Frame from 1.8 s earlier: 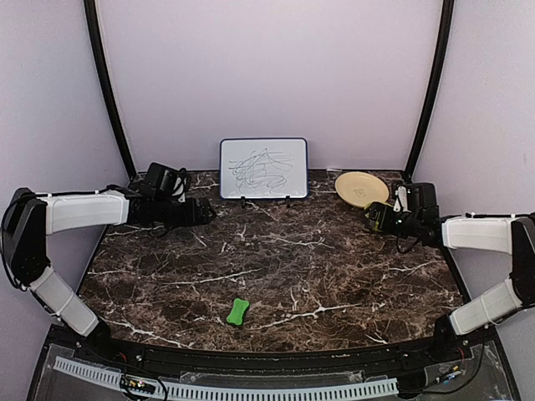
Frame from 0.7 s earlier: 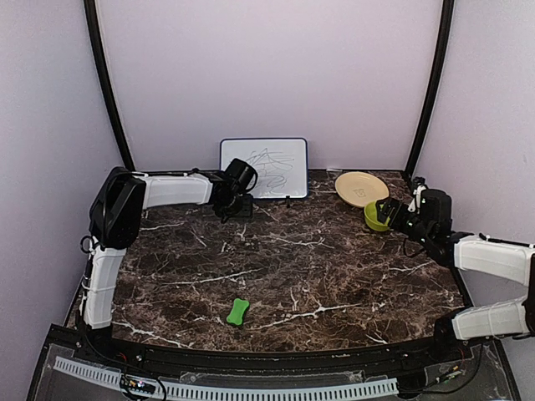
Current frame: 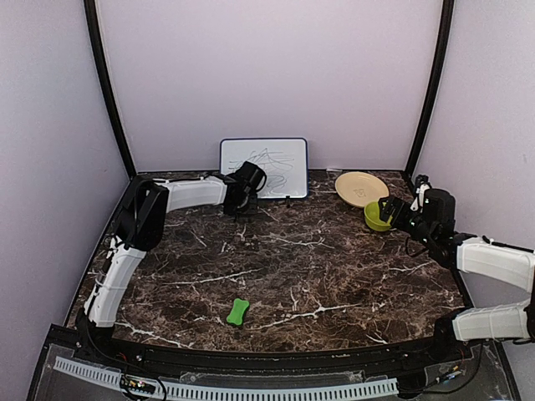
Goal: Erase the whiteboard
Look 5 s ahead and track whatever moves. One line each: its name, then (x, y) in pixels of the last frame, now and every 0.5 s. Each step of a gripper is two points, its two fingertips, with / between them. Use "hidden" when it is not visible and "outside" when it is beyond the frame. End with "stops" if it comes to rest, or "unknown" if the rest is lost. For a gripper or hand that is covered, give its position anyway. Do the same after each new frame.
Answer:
blue-framed whiteboard: (264, 169) (262, 166) (260, 167) (260, 179) (279, 207) (313, 244) (325, 260) stops
robot's left gripper: (237, 209)/(247, 209) (238, 201)/(242, 201) (238, 201)/(242, 201) (235, 214)/(239, 214) (243, 240)/(247, 241) (266, 271)/(269, 274) (275, 282)/(278, 285) (261, 259)/(278, 272) (218, 296)/(237, 305) (225, 305)/(242, 311) (230, 307)/(246, 314)
robot's right gripper: (380, 200)/(405, 211) (379, 202)/(404, 213) (379, 204)/(403, 214) (381, 196)/(405, 205) (383, 197)/(406, 206) (390, 182)/(414, 193) (385, 185)/(408, 193) (382, 181)/(404, 187) (378, 185)/(399, 191) stops

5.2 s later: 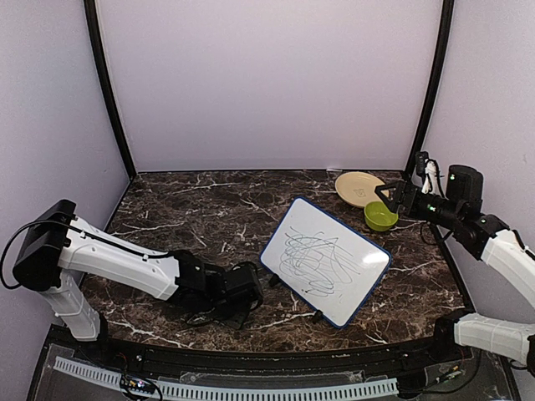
green eraser: hidden hidden hidden hidden (254, 253) (284, 230) (305, 224) (301, 226) (302, 229) (319, 229) (343, 248)
robot's left gripper: (231, 310)/(246, 316) (234, 310)/(245, 315) (235, 311)/(245, 315) (238, 295)/(247, 299) (250, 255)/(259, 258) (285, 230)/(293, 234) (302, 225)/(309, 229) (297, 226)/(305, 230) (297, 230)/(304, 235) (314, 230)/(321, 235) (339, 246)/(346, 252)
robot's right gripper: (377, 189)/(397, 195) (377, 190)/(397, 196) (377, 190)/(397, 196) (374, 201)/(394, 206) (373, 224)/(383, 228) (373, 242)/(380, 245) (374, 247)/(377, 249) (373, 248)/(373, 249) stops

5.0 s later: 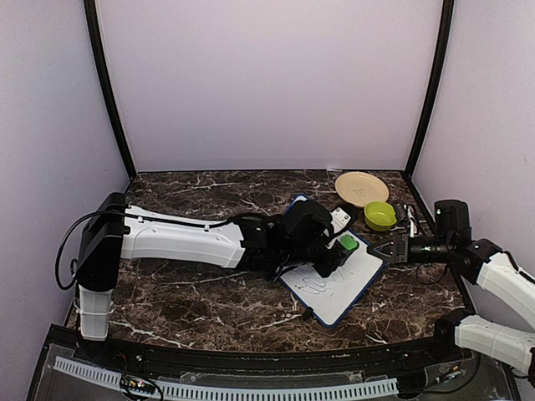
green eraser: (344, 248) (313, 221) (323, 233) (330, 251) (306, 228) (317, 233) (307, 232) (292, 225) (308, 236) (325, 240) (348, 260)
robot's left gripper: (339, 246)/(346, 252) (307, 218)/(314, 223) (329, 239)/(335, 245) (323, 248)/(329, 254) (299, 226)/(306, 230) (323, 240)/(328, 246) (299, 226)/(305, 231) (287, 224)/(293, 227) (307, 238)/(313, 243) (326, 241)/(332, 247) (348, 258)/(353, 266)

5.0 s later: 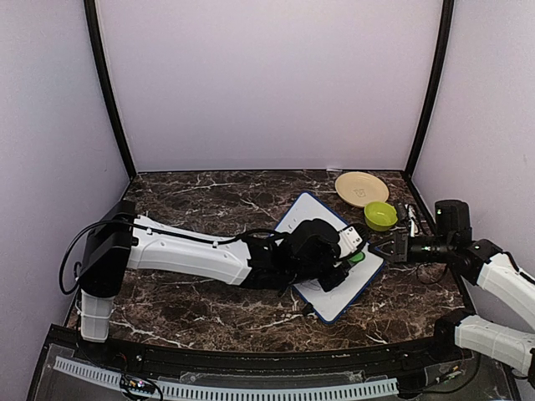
green eraser: (350, 261) (351, 269) (343, 262) (334, 256) (340, 266) (321, 247) (342, 272) (323, 249) (323, 249) (322, 252) (286, 227)
robot's left gripper: (348, 258)/(353, 266) (351, 267)/(356, 275) (326, 245)/(332, 252) (337, 260)/(342, 267) (335, 260)/(340, 267) (317, 244)/(323, 251) (346, 274)/(350, 282) (306, 241)/(312, 247) (329, 252)/(333, 259) (324, 249)/(329, 255) (282, 226)/(287, 230)

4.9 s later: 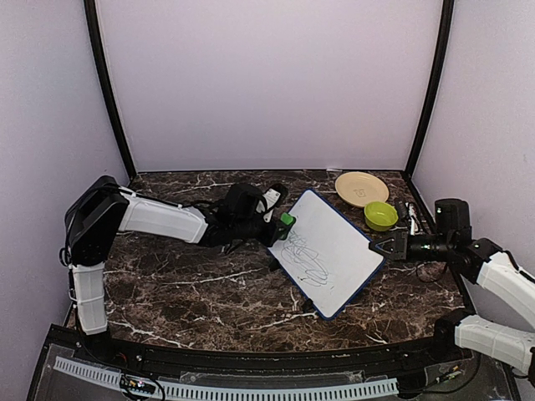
green eraser: (283, 226) (296, 231) (296, 215) (284, 236) (294, 216) (286, 232) (293, 224) (288, 236) (301, 243) (320, 257) (291, 236)
robot's left gripper: (282, 226)/(287, 230) (294, 231)/(300, 236) (297, 214)/(302, 218) (282, 242)/(288, 246) (295, 212)/(300, 216) (284, 238)/(289, 241) (293, 222)/(298, 226) (288, 238)/(293, 243) (297, 240)/(302, 246) (332, 266)/(337, 273) (284, 231)/(290, 236)

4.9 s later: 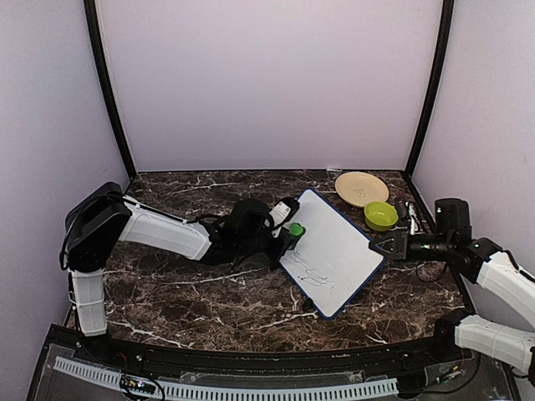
green eraser: (291, 236) (290, 237) (326, 270) (311, 260) (337, 285) (308, 259) (294, 246) (328, 273) (322, 275) (300, 259) (306, 266)
robot's left gripper: (290, 235)/(296, 240) (290, 238)/(296, 243) (327, 268)/(331, 276) (312, 259)/(316, 266) (342, 285)/(346, 294) (305, 254)/(310, 260) (287, 239)/(292, 244) (321, 262)/(325, 270) (333, 281)/(336, 289) (292, 251)/(297, 257) (318, 274)/(322, 282)

